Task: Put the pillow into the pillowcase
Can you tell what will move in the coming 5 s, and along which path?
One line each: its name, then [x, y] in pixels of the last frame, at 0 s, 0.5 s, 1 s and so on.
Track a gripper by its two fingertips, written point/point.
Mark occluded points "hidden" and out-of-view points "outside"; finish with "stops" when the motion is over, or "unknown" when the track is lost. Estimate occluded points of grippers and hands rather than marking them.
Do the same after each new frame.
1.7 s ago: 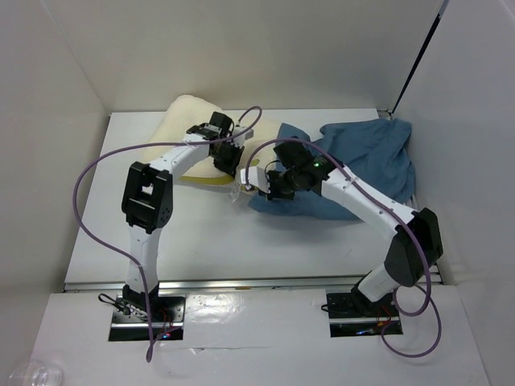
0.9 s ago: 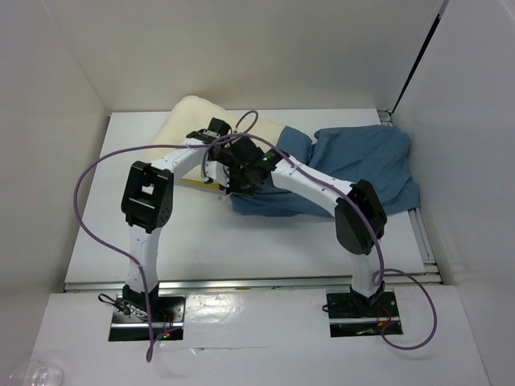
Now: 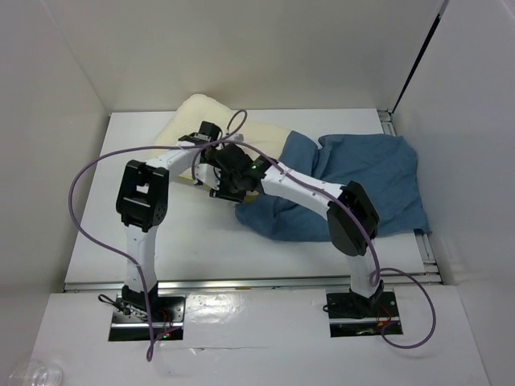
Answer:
cream pillow with yellow edge: [225, 151] [211, 147] [201, 145] [192, 145] stops
blue pillowcase: [342, 188] [336, 186] [331, 183] [332, 176] [337, 172] stops
robot's left gripper: [238, 185]/[238, 185] [224, 179]/[225, 179] [217, 175]/[217, 175] [216, 171]/[217, 171] [221, 168]/[221, 168] stops
robot's right gripper: [230, 197]/[231, 188] [270, 155]/[277, 151] [262, 160]/[273, 157] [253, 159]/[262, 160] [255, 159]/[265, 159] [264, 160]/[264, 160] [252, 160]/[258, 159] [261, 162]/[267, 161] [265, 162]/[267, 161] [253, 163]/[253, 163] [236, 162]/[236, 162]

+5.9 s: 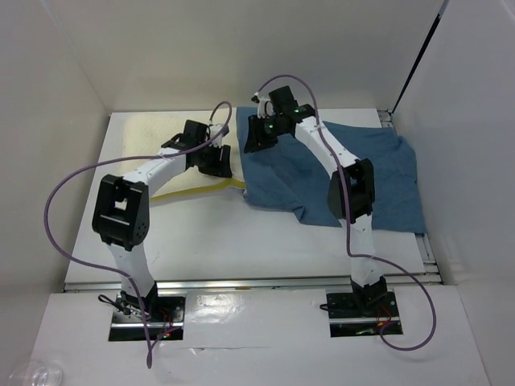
cream pillow with yellow edge: [192, 153] [193, 154] [199, 162] [218, 184] [223, 185] [226, 184] [226, 185] [225, 189] [221, 197] [220, 201] [221, 201]
blue pillowcase: [334, 172] [335, 173] [338, 177] [349, 193] [352, 195] [349, 192] [348, 192] [344, 193] [331, 201] [337, 207] [339, 208]
robot's left gripper: [218, 173]/[231, 176] [197, 161]/[221, 166] [171, 139]/[196, 138] [176, 141]/[201, 141] [191, 138]/[212, 145] [213, 140]/[225, 153] [219, 154]/[219, 154] [217, 154]/[217, 154] [217, 155]/[217, 155] [216, 158]/[216, 158] [219, 160]/[219, 160]
robot's right gripper: [245, 151]/[250, 151] [236, 133]/[236, 133] [228, 164]/[228, 164] [257, 196]/[257, 196] [261, 177]/[261, 177] [263, 145]/[272, 141] [271, 144]/[280, 142] [266, 146]/[266, 146] [233, 152]/[233, 152] [249, 145]/[258, 143] [262, 136]/[272, 135]

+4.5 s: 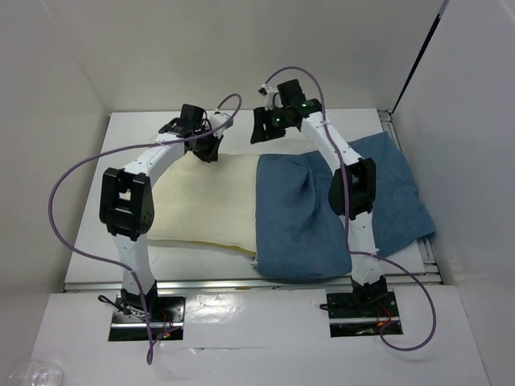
robot's left gripper: [216, 158]/[216, 158] [219, 160]/[219, 160] [223, 156]/[223, 156] [220, 156]/[220, 156] [219, 156]/[219, 156] [221, 153]/[221, 153] [222, 151]/[222, 151] stops
robot's right gripper: [252, 142]/[262, 140] [262, 139]/[272, 138] [268, 162]/[268, 162] [246, 150]/[246, 150] [243, 153]/[243, 153] [264, 156]/[264, 156] [265, 145]/[265, 145] [262, 142]/[263, 142] [264, 146]/[264, 146] [245, 141]/[245, 141] [231, 140]/[237, 143]

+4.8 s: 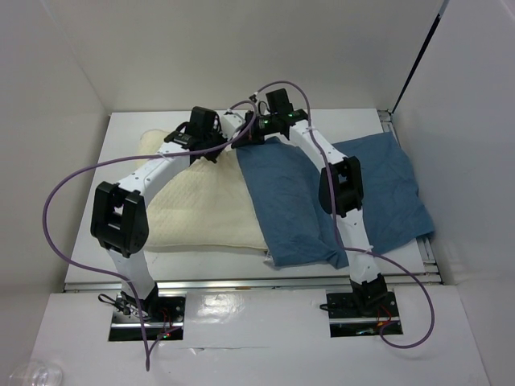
cream pillow with yellow edge: [217, 198] [220, 194] [216, 193] [212, 183] [211, 170] [213, 155] [214, 153] [214, 153] [214, 153] [214, 152] [220, 146]
blue pillowcase: [336, 199] [341, 202] [341, 200] [342, 191] [345, 179] [349, 167] [348, 165] stops
robot's left gripper: [220, 151]/[220, 151] [193, 134]/[215, 145] [179, 131]/[203, 137] [173, 127]/[199, 133] [178, 144]/[202, 152] [195, 176]/[211, 195] [200, 161]/[214, 184] [208, 164]/[221, 187] [195, 187]/[207, 210] [196, 178]/[207, 199] [212, 175]/[212, 175]
robot's right gripper: [231, 147]/[231, 147] [263, 127]/[269, 128] [249, 186]/[249, 186] [259, 214]/[259, 214] [251, 183]/[251, 183] [257, 160]/[258, 159] [258, 147]/[265, 142] [275, 162]/[283, 159] [275, 160]/[282, 158] [274, 160]/[282, 158] [278, 165]/[287, 161]

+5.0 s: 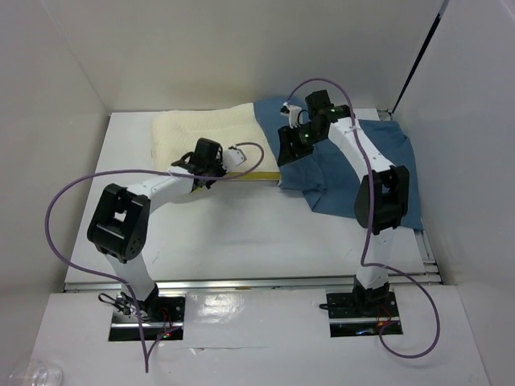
cream pillow with yellow edge: [220, 146] [223, 145] [223, 144] [224, 145] [224, 145] [225, 143] [227, 146] [226, 167] [224, 180] [219, 191] [216, 199]
blue pillowcase: [350, 162] [357, 163] [359, 163] [358, 163] [358, 163] [351, 170] [346, 178] [339, 186] [335, 189] [334, 199] [334, 207]
robot's left gripper: [212, 175]/[212, 175] [219, 164]/[219, 164] [219, 161]/[219, 161] [221, 164]/[221, 164] [221, 163]/[221, 163] [220, 161]/[220, 161] [222, 157]/[222, 157] [214, 199]/[214, 199] [207, 193]/[218, 207] [201, 166]/[217, 180] [201, 132]/[218, 142]
robot's right gripper: [278, 165]/[287, 161] [276, 160]/[286, 151] [294, 157]/[305, 149] [299, 150]/[312, 142] [303, 158]/[303, 158] [256, 152]/[256, 152] [253, 175]/[253, 175] [282, 115]/[291, 112] [271, 149]/[279, 148] [261, 154]/[261, 154] [262, 172]/[262, 172]

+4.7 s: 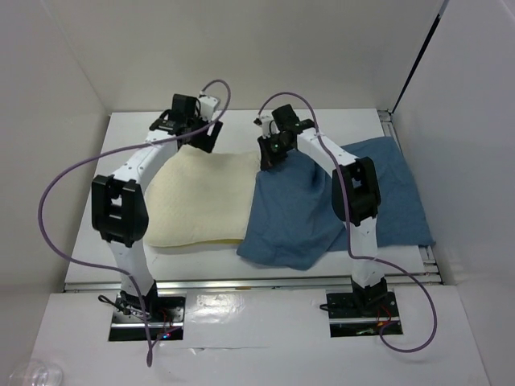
cream pillow with yellow edge: [216, 198] [216, 200] [216, 211] [213, 208] [217, 187] [224, 183] [224, 183] [224, 183] [224, 183] [221, 183] [207, 179]
blue pillowcase: [334, 205] [335, 208] [339, 209] [338, 205] [337, 192] [342, 189] [342, 189] [342, 189] [342, 189] [336, 187] [319, 183]
robot's left gripper: [194, 136]/[214, 146] [203, 152]/[214, 161] [209, 179]/[211, 181] [203, 170]/[203, 170] [201, 133]/[201, 133] [213, 143]/[213, 143] [213, 143]/[213, 143] [213, 143]/[213, 143] [212, 143]/[212, 143] [209, 143]/[209, 143] [203, 131]/[203, 131]
robot's right gripper: [262, 169]/[262, 169] [262, 171]/[262, 171] [260, 172]/[260, 172] [257, 157]/[263, 155] [266, 111]/[274, 110] [253, 117]/[262, 115] [263, 105]/[275, 100] [266, 109]/[278, 104] [271, 118]/[271, 118] [248, 119]/[248, 119] [217, 127]/[217, 127]

